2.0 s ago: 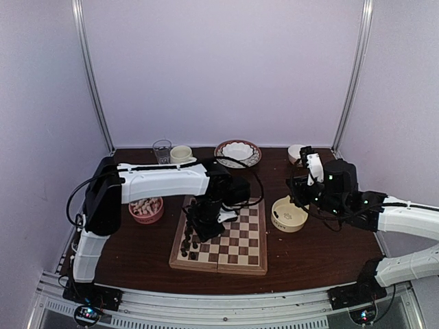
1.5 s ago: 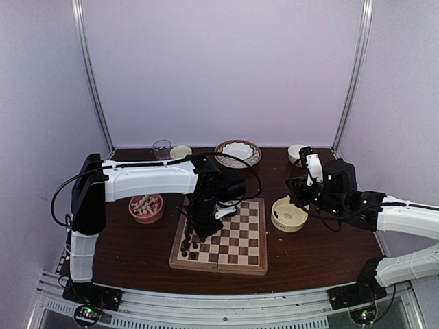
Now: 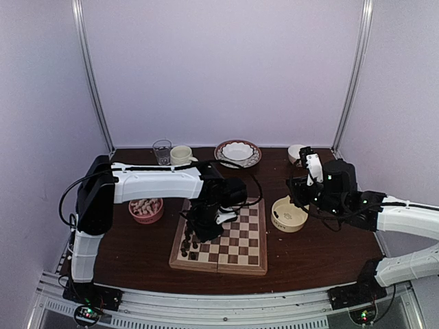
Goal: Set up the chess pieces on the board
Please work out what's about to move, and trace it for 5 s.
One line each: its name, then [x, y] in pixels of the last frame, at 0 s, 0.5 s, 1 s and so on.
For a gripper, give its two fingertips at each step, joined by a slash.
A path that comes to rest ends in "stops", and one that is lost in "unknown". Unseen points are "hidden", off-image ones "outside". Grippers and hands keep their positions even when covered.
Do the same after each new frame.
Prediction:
dark chess rook: hidden hidden hidden hidden hidden hidden hidden [249, 220] [245, 226] [238, 223] [230, 216]
dark chess pawn: hidden hidden hidden hidden hidden hidden hidden [247, 212] hidden hidden [223, 204]
robot's left gripper: [202, 237]/[204, 240] [200, 236]/[201, 238] [198, 235]/[200, 237] [198, 235]/[200, 237] [196, 234]/[198, 238] [197, 225]/[203, 234] [204, 202]/[212, 211] [226, 214]/[233, 225] [241, 218]/[244, 227] [245, 224]/[246, 227] [233, 213]/[234, 216]
robot's right gripper: [288, 181]/[290, 181] [288, 181]/[290, 181] [288, 181]/[290, 181] [288, 181]/[291, 180] [288, 181]/[291, 180] [288, 181]/[290, 181] [274, 187]/[276, 186] [253, 196]/[254, 195] [237, 214]/[237, 213] [234, 214]/[235, 212] [243, 209]/[247, 198]

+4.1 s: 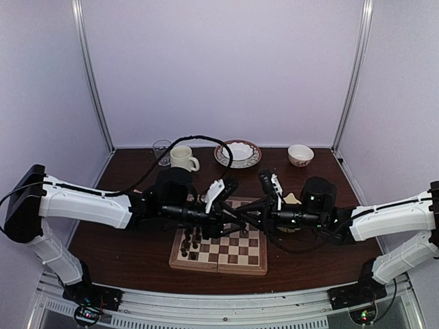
dark chess rook: [244, 229] [236, 222] [229, 215] [230, 218] [232, 219] [233, 220] [233, 219] [232, 217] [231, 216] stops
robot's left gripper: [242, 219]/[245, 227] [245, 223]/[246, 227] [229, 208]/[230, 211] [230, 207]/[230, 210] [231, 211]/[231, 214] [232, 212]/[232, 215] [234, 214]/[234, 217] [228, 202]/[228, 211] [225, 205]/[226, 211] [226, 208]/[226, 212] [226, 208]/[226, 210]
robot's right gripper: [235, 213]/[236, 212] [234, 215]/[236, 210] [240, 215]/[244, 204] [229, 229]/[233, 219] [230, 226]/[232, 221] [230, 227]/[232, 220] [231, 225]/[231, 223] [231, 225]/[232, 222] [231, 225]/[232, 222] stops

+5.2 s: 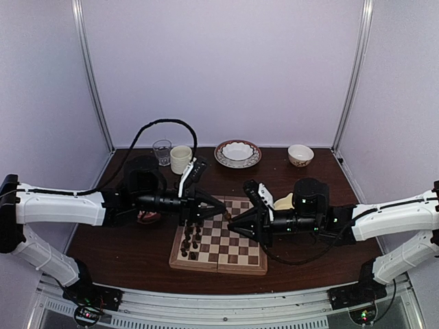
dark chess rook: [228, 217] [231, 212] [236, 207] [239, 205] [239, 205] [239, 205] [238, 206] [229, 206] [229, 209] [232, 213] hidden
robot's left gripper: [224, 206]/[225, 208] [205, 191]/[207, 192] [206, 196]/[209, 197] [210, 201]/[212, 203] [211, 207]/[213, 208] [210, 206]/[215, 210] [207, 200]/[214, 205] [198, 186]/[209, 197] [208, 197]/[217, 206] [224, 205]/[230, 210] [232, 211]/[236, 214]
robot's right gripper: [228, 228]/[229, 225] [230, 222]/[231, 220] [237, 216]/[238, 213] [238, 215]/[240, 212] [238, 214]/[240, 211] [238, 214]/[240, 212] [238, 216]/[239, 213] [231, 218]/[233, 216] [235, 217]/[237, 214] [235, 223]/[237, 220] [233, 224]/[235, 221]

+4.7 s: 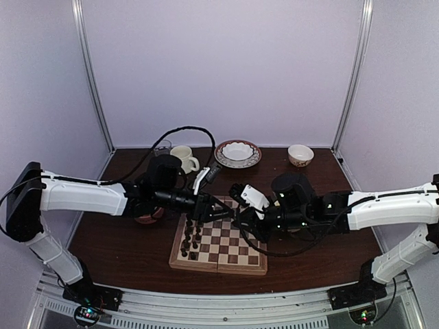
dark chess rook: [233, 215] hidden hidden hidden [236, 202] [238, 198] [240, 197] [240, 196] [239, 195] [238, 194] [230, 199]
robot's left gripper: [228, 210]/[233, 213] [235, 213]/[237, 214] [235, 212]/[237, 214] [235, 213]/[236, 214] [233, 200]/[234, 200] [233, 190]/[233, 189] [237, 192]/[237, 190] [237, 191]/[236, 190] [237, 191]/[236, 189] [235, 192]/[234, 188] [191, 175]/[195, 172]
robot's right gripper: [233, 224]/[235, 221] [233, 224]/[235, 220] [234, 222]/[236, 219] [234, 225]/[239, 215] [242, 227]/[249, 210] [240, 215]/[249, 199] [237, 204]/[244, 191] [237, 204]/[243, 193] [239, 199]/[243, 193] [240, 198]/[242, 195] [231, 206]/[233, 203]

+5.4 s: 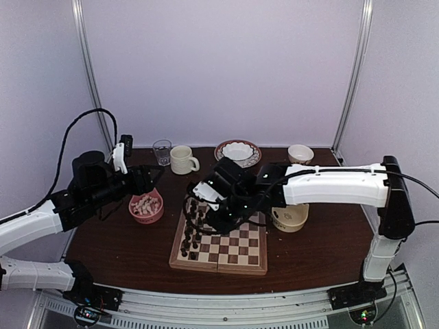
robot's left gripper: [150, 169]/[164, 169] [143, 172]/[158, 172] [145, 175]/[161, 175] [159, 180]/[174, 182] [204, 197]/[219, 209] [227, 227]/[238, 240] [226, 233]/[237, 245] [229, 236]/[236, 245] [230, 237]/[236, 244] stops
robot's right gripper: [210, 222]/[212, 219] [227, 241]/[229, 238] [231, 247]/[236, 237] [233, 222]/[243, 211] [267, 196]/[280, 192] [275, 183]/[288, 180] [280, 180]/[293, 178] [285, 179]/[298, 177] stops

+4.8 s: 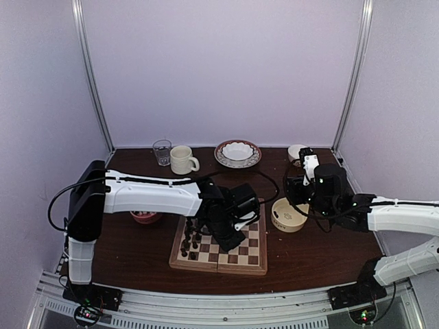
robot's left gripper: [228, 240]/[234, 247] [230, 242]/[233, 245] [220, 226]/[223, 229] [195, 184]/[198, 186] [196, 192]/[199, 193] [195, 197]/[198, 198] [194, 197]/[197, 199] [194, 198]/[198, 200] [194, 196]/[199, 199] [200, 188]/[205, 192] [208, 199]/[215, 205]

